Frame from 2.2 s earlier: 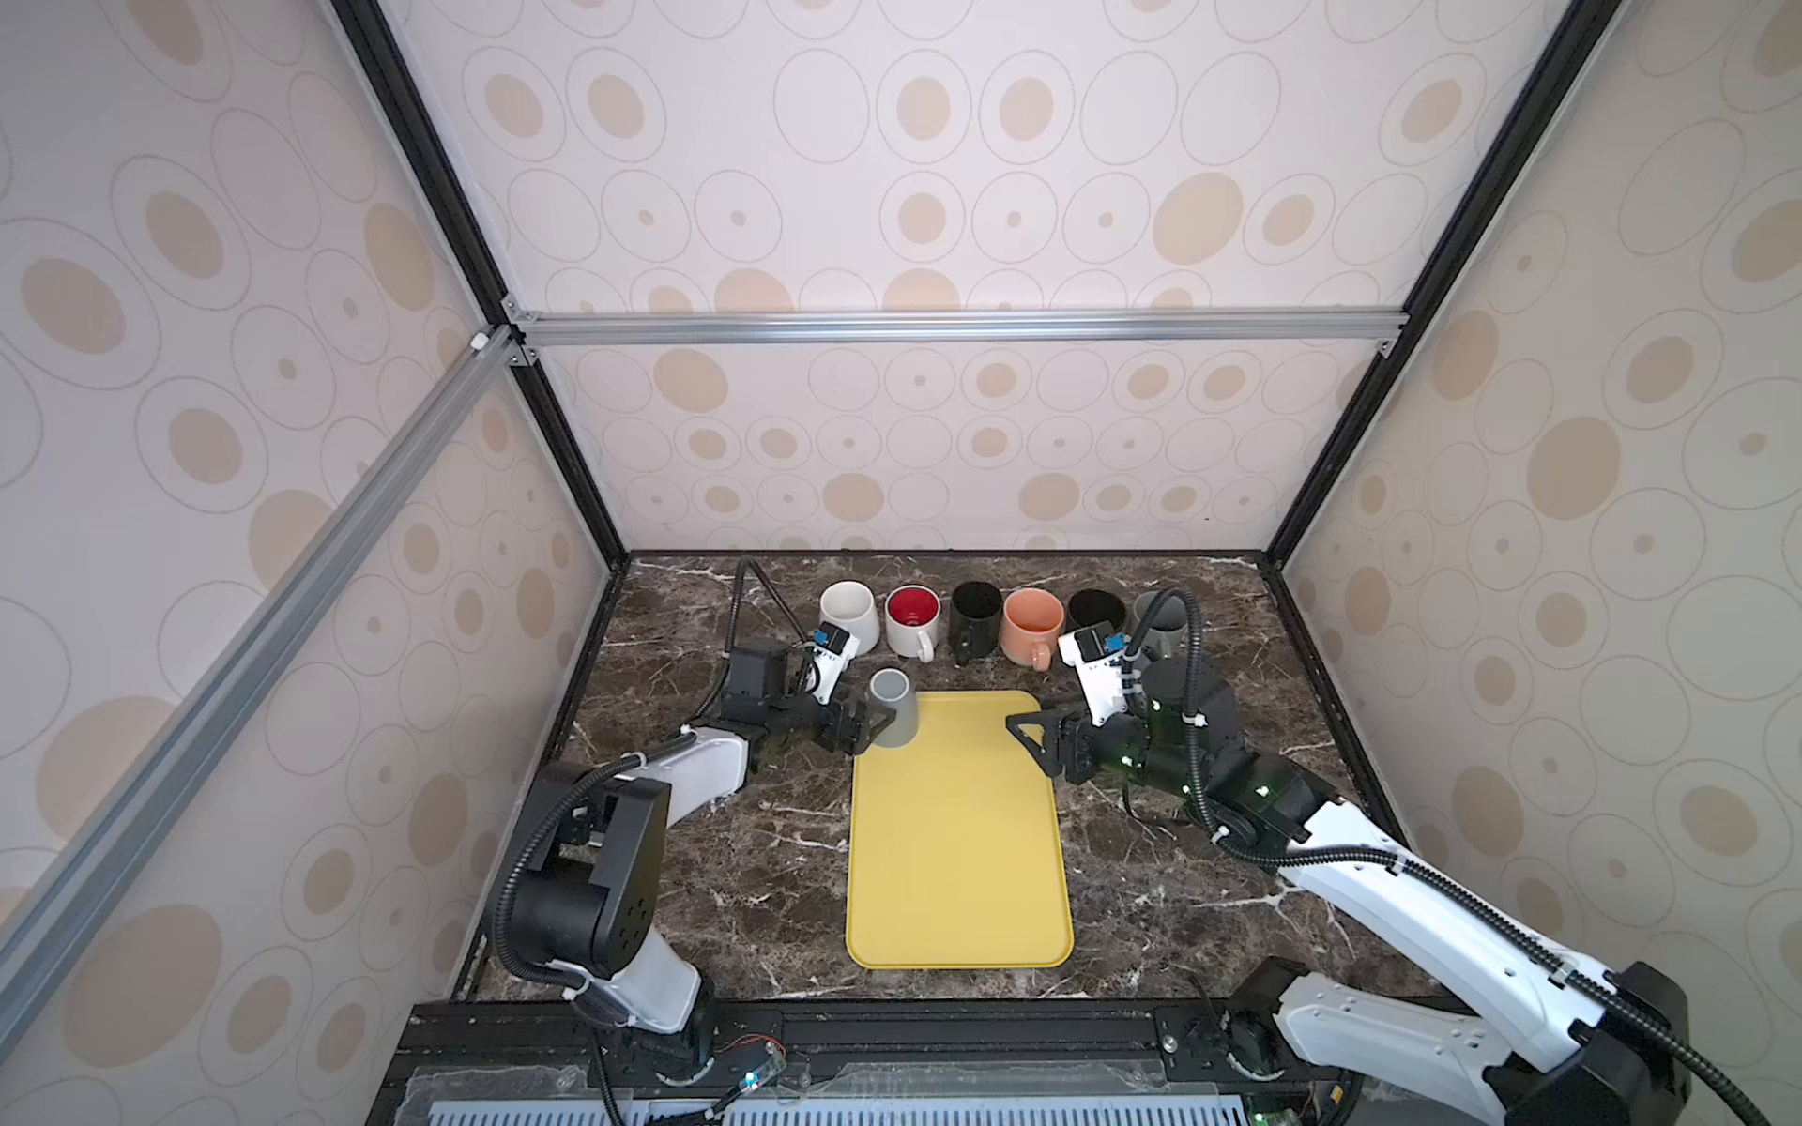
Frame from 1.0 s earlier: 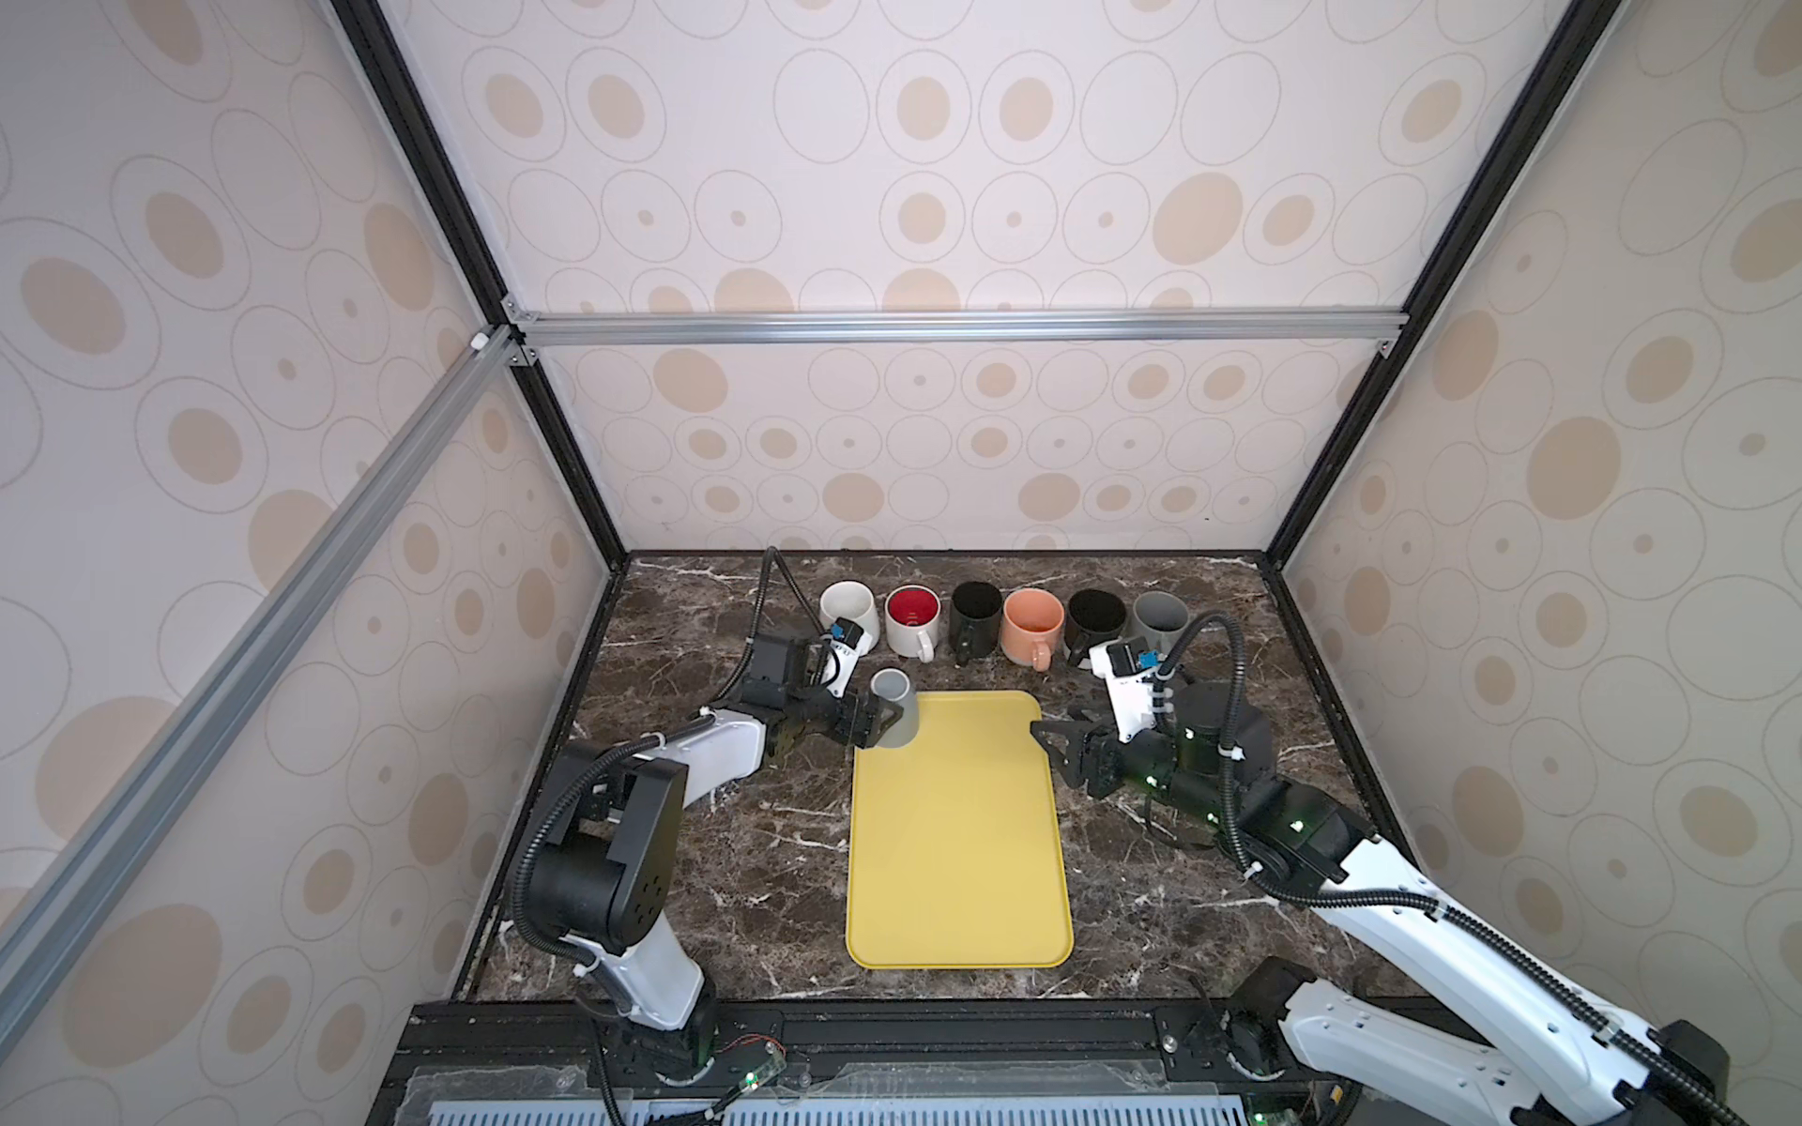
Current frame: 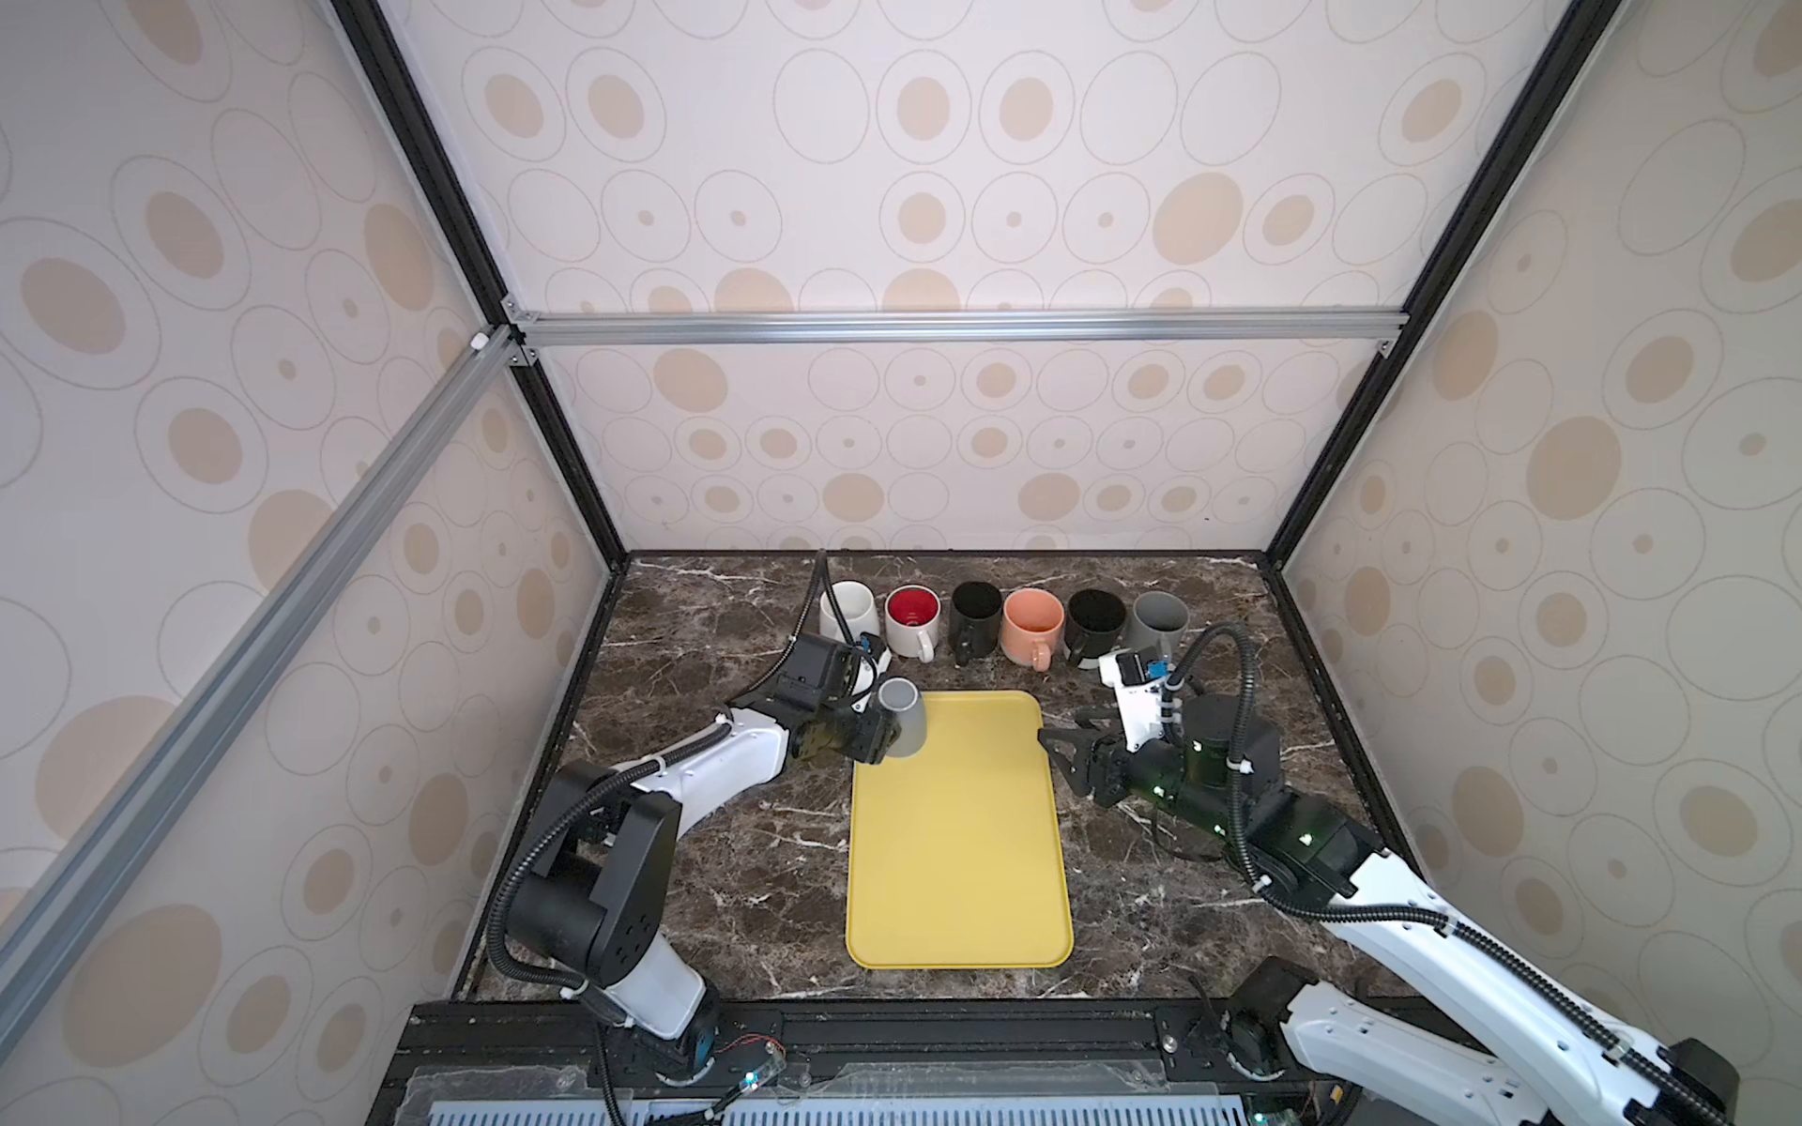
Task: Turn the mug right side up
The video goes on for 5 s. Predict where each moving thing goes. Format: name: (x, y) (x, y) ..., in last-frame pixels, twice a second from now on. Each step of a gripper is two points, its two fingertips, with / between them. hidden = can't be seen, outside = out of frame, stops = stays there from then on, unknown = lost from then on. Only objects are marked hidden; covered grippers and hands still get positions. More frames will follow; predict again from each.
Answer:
light grey mug with white interior: (898, 715) (898, 709) (901, 707) (907, 707) (911, 709) (924, 667) (925, 645) (924, 631) stops
robot's left gripper: (860, 717)/(899, 733) (861, 728)/(887, 740) (867, 729)/(886, 738) (878, 727)/(887, 731) (884, 729)/(892, 734) (906, 702)/(916, 706) (929, 673)/(933, 674) (943, 671)/(941, 672) stops
robot's right gripper: (1040, 732)/(1076, 717) (1043, 731)/(1079, 716) (1042, 733)/(1078, 720) (1039, 734)/(1075, 721) (1036, 737)/(1071, 726) (1039, 736)/(1070, 727) (1004, 716)/(1019, 713) (995, 696)/(1003, 687) (965, 689)/(974, 680) (949, 686)/(956, 680) (945, 680)/(948, 678)

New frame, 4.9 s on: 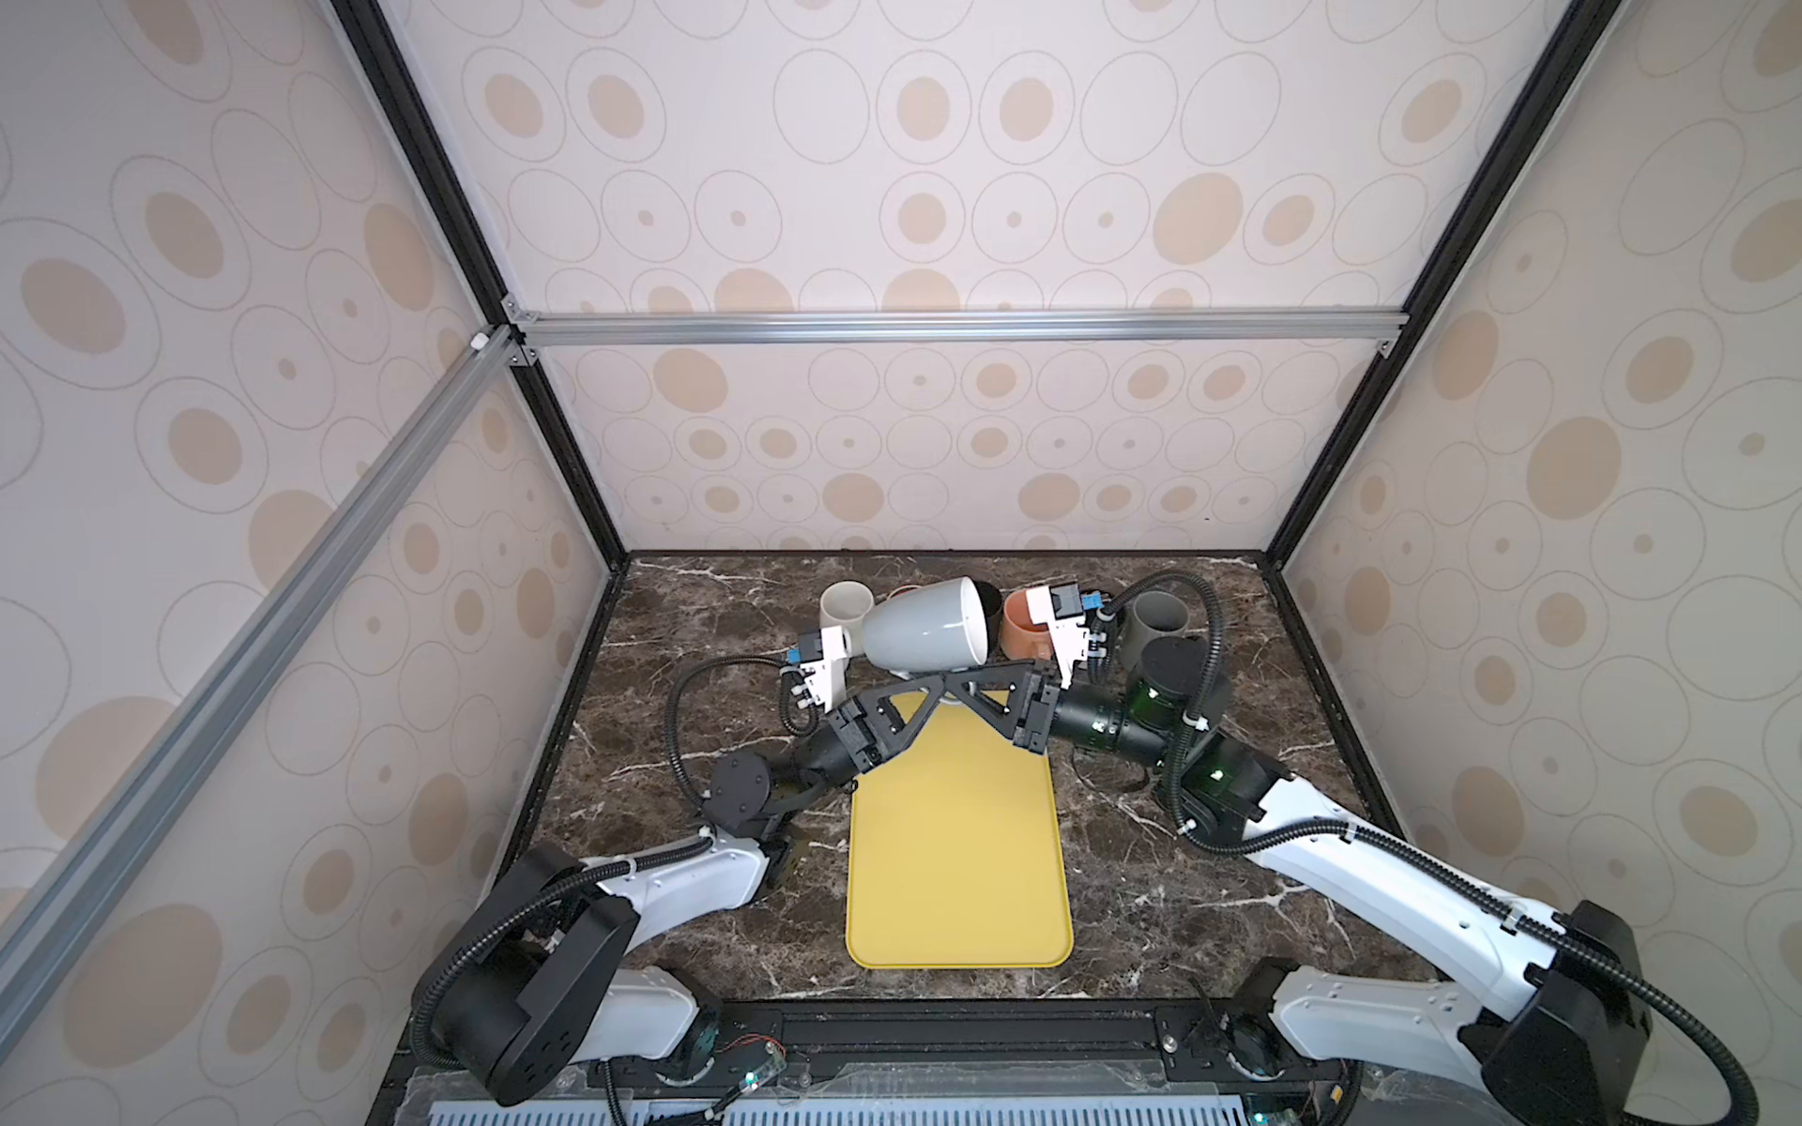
light grey mug with white interior: (924, 631) (898, 605) (822, 591) (812, 604) (802, 617) (806, 633) (808, 650) (811, 665) (813, 670) stops
robot's left gripper: (947, 684)/(945, 685) (870, 654)/(883, 661) (728, 679)/(795, 663) (720, 695)/(791, 680) (729, 705)/(801, 693) (741, 714)/(810, 703) (750, 717)/(818, 706) (739, 719)/(807, 706) stops
robot's right gripper: (946, 681)/(949, 678) (917, 653)/(922, 652) (829, 629)/(839, 627) (798, 607)/(808, 604) (798, 650)/(807, 647) (813, 666)/(823, 663) (815, 684)/(825, 681) (817, 698)/(826, 695) (820, 703)/(829, 700) stops

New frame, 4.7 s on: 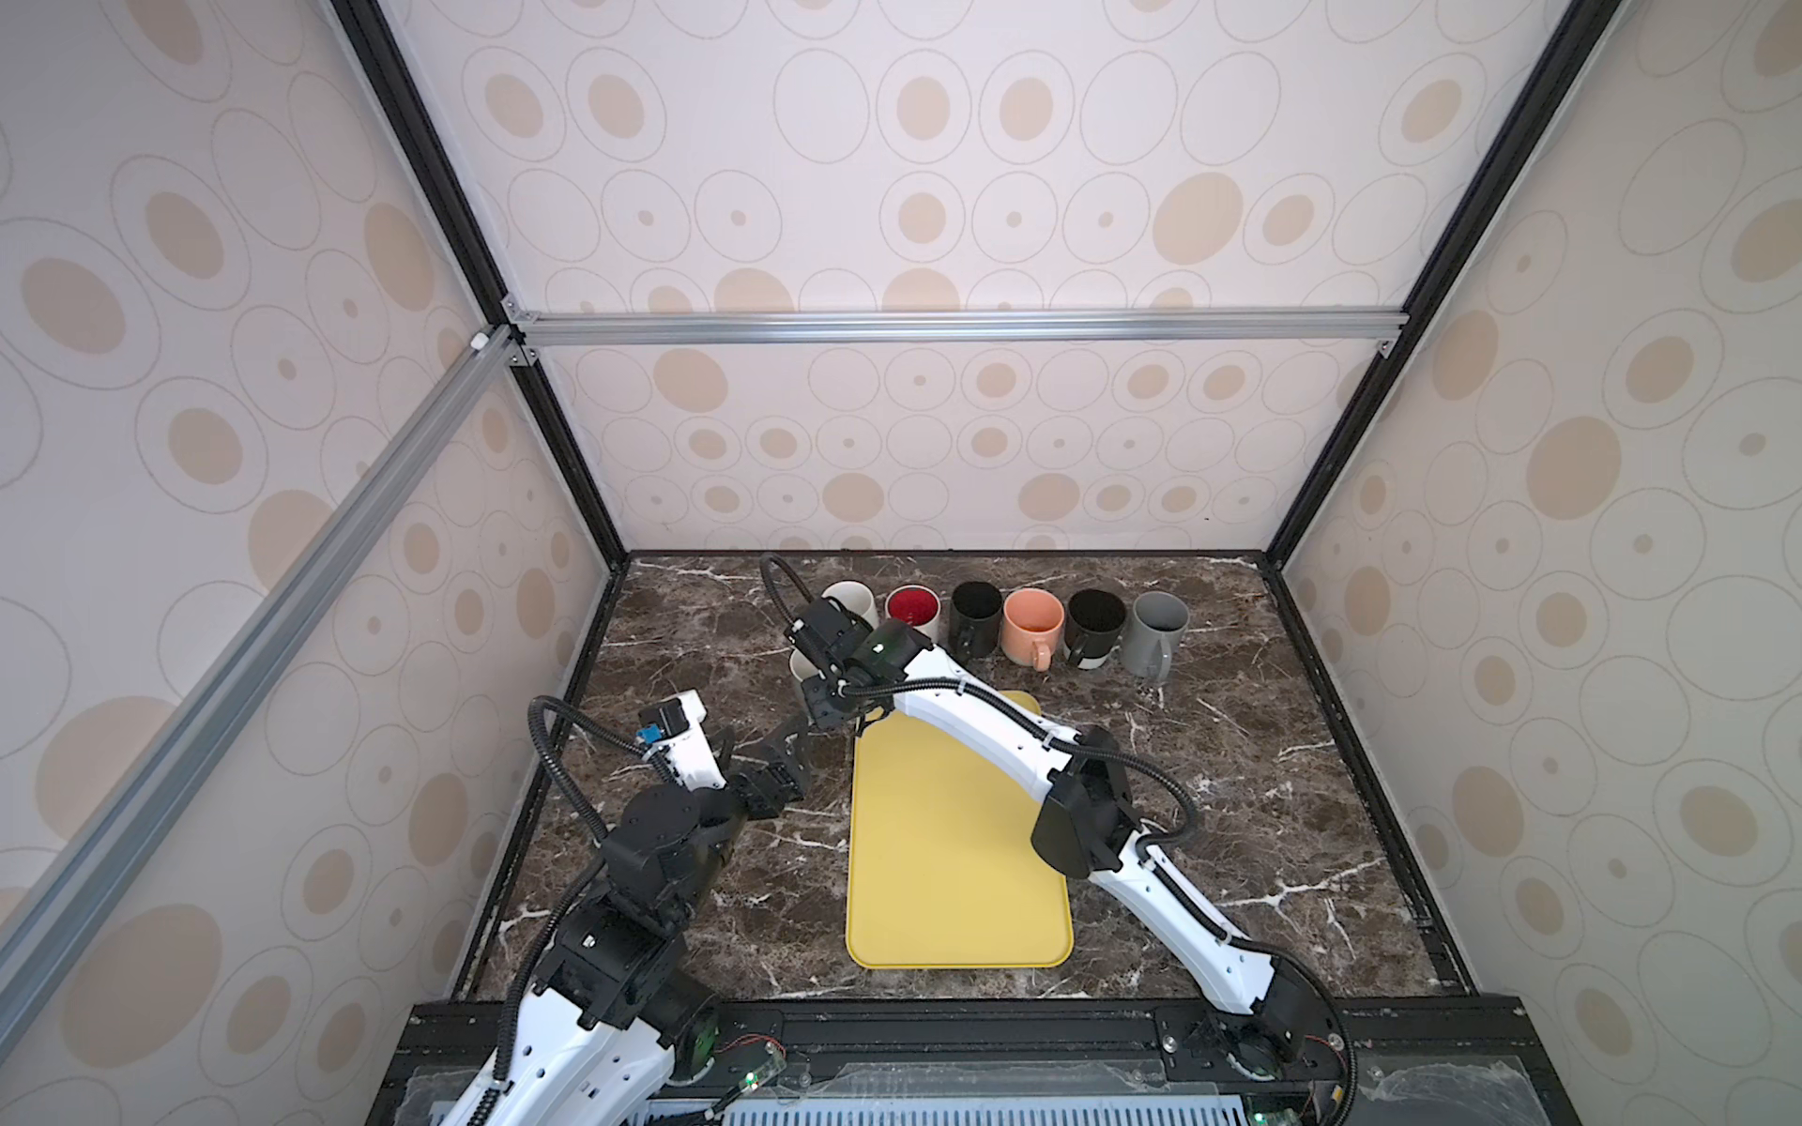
light grey mug with white interior: (816, 678) (815, 680) (814, 681) (814, 681) (814, 681) (814, 681) (814, 681) (814, 681) (810, 679) (800, 671) (785, 659)
robot's left gripper: (735, 730)/(803, 716) (735, 731)/(804, 717) (734, 733)/(803, 718) (744, 744)/(813, 725) (766, 746)/(826, 730) (798, 717)/(853, 703) (808, 720)/(856, 710) (805, 720)/(844, 713) (794, 716)/(826, 710) (805, 710)/(815, 708) (782, 688)/(793, 686)
robot's right gripper: (826, 706)/(835, 703) (822, 709)/(836, 704) (811, 713)/(835, 704) (863, 677)/(889, 669) (918, 659)/(941, 656) (939, 646)/(961, 644) (954, 648)/(976, 647) stops

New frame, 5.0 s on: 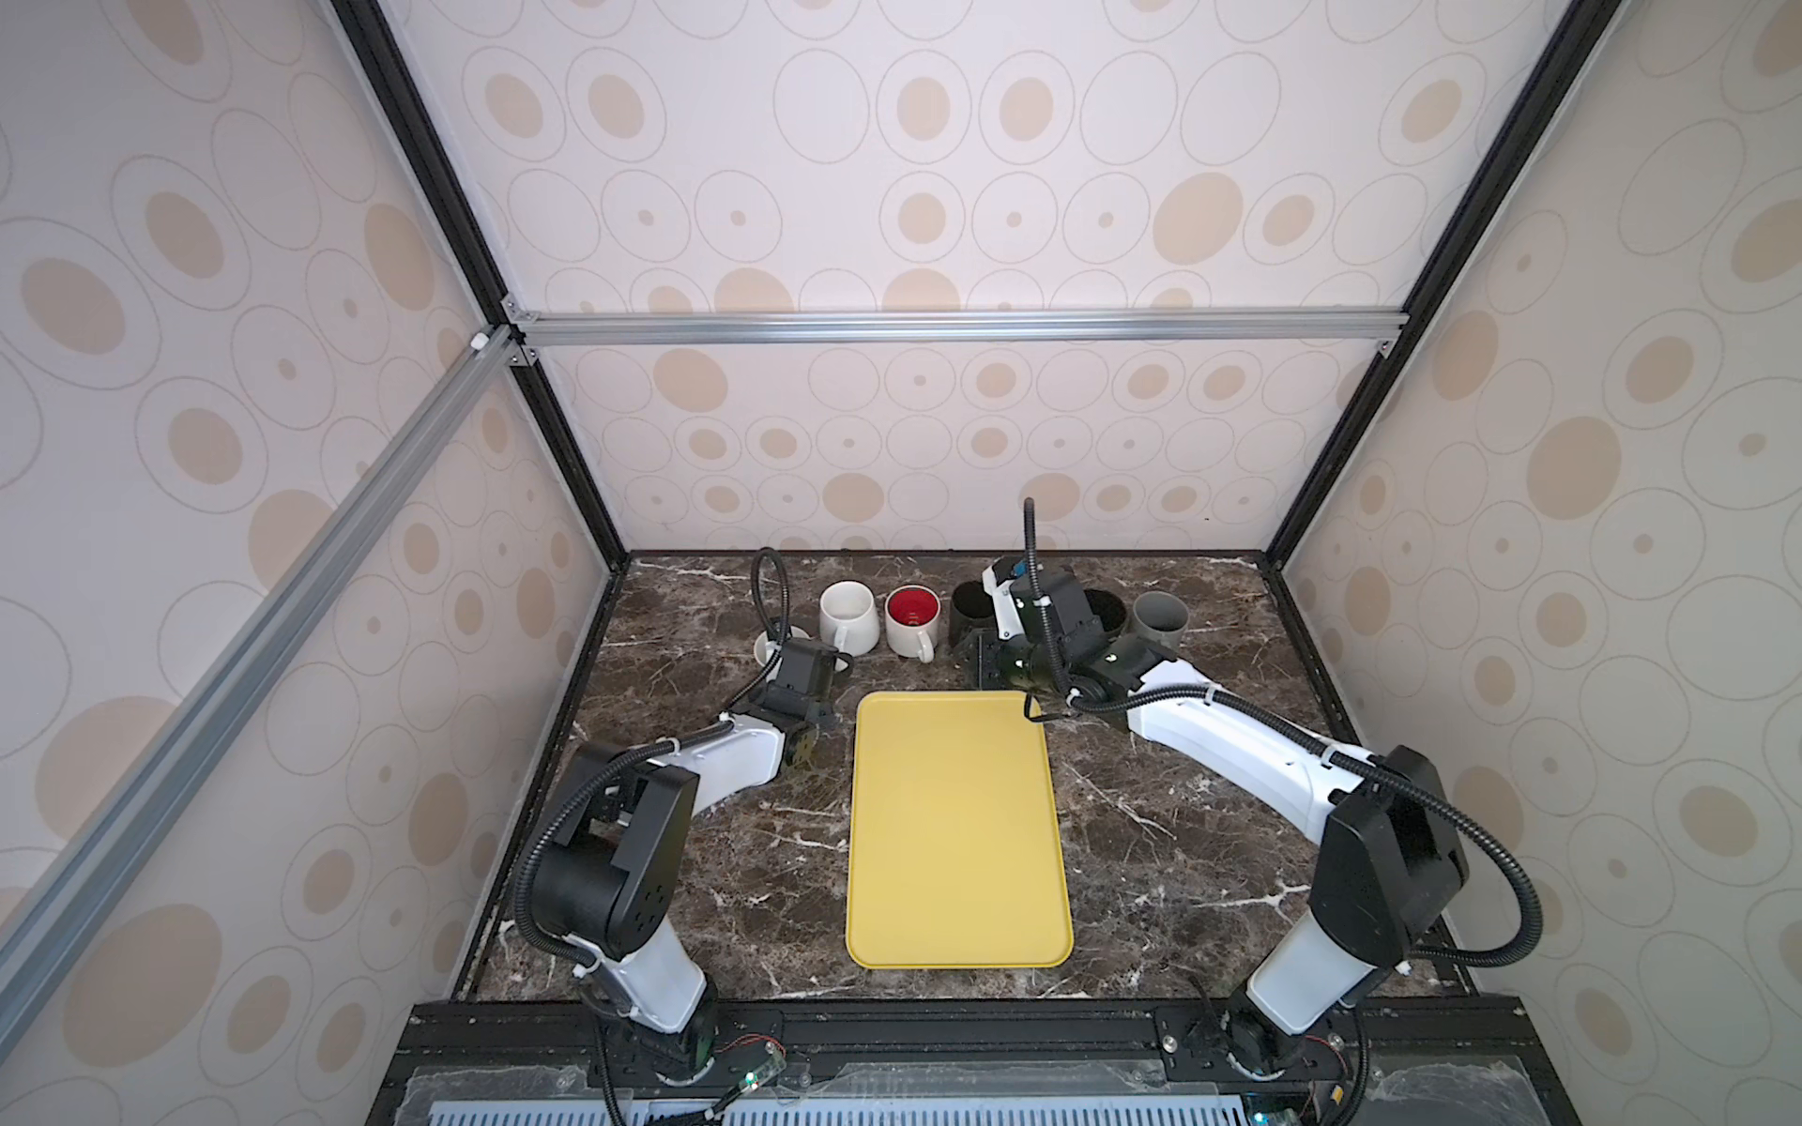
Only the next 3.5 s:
robot's left gripper: (782, 688)/(793, 686) (785, 655)/(795, 654) (773, 650)/(800, 645) (732, 624)/(803, 609) (706, 728)/(784, 726) (662, 740)/(740, 728) (659, 715)/(737, 703) (663, 712)/(740, 701)
robot's right gripper: (955, 653)/(976, 652) (968, 647)/(988, 646) (969, 647)/(990, 647) (984, 650)/(1012, 648) (1081, 675)/(1158, 671) (1111, 711)/(1191, 697) (1150, 704)/(1229, 703) (1158, 714)/(1228, 720)

